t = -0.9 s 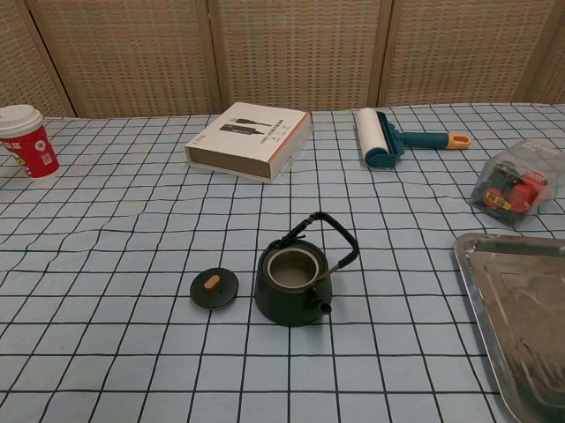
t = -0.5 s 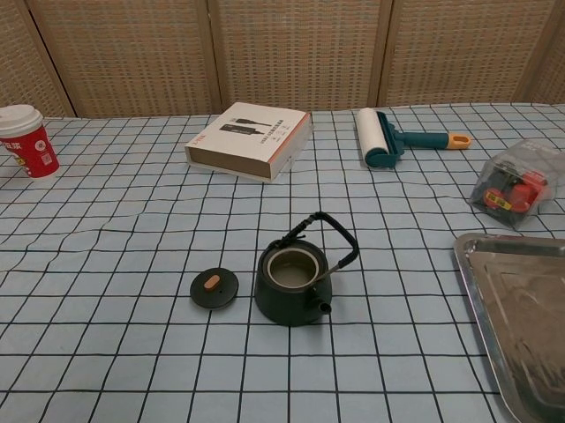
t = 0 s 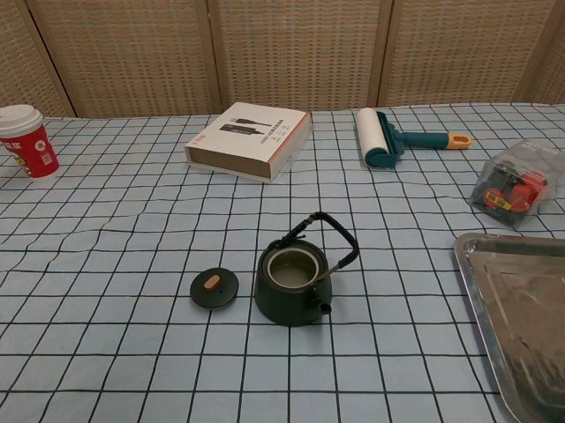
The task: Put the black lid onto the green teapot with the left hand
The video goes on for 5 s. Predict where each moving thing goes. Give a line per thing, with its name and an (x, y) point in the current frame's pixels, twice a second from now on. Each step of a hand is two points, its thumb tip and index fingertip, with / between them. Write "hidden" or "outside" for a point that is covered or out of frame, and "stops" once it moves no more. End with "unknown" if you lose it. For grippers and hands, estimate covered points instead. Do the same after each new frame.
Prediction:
black lid with wooden knob: (215, 288) (215, 288) (215, 288) (215, 288) (215, 288) (215, 288) (209, 282) (212, 259) (253, 247) (285, 254) (295, 260)
left robot hand: outside (101, 260)/(146, 197) (147, 284)/(190, 227) (192, 314)/(234, 259) (207, 318)/(243, 270) (207, 314)/(237, 274) (201, 306)/(232, 266) (204, 283)/(237, 241) (243, 272)/(279, 229) (275, 279)/(310, 237) (284, 285)/(320, 244)

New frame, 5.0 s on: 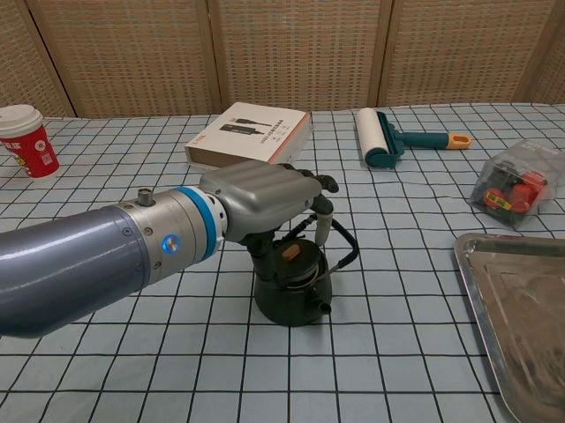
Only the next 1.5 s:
left robot hand: (284, 285)/(320, 244) (284, 283)/(333, 225) (271, 272)/(327, 202) (263, 265)/(324, 188)

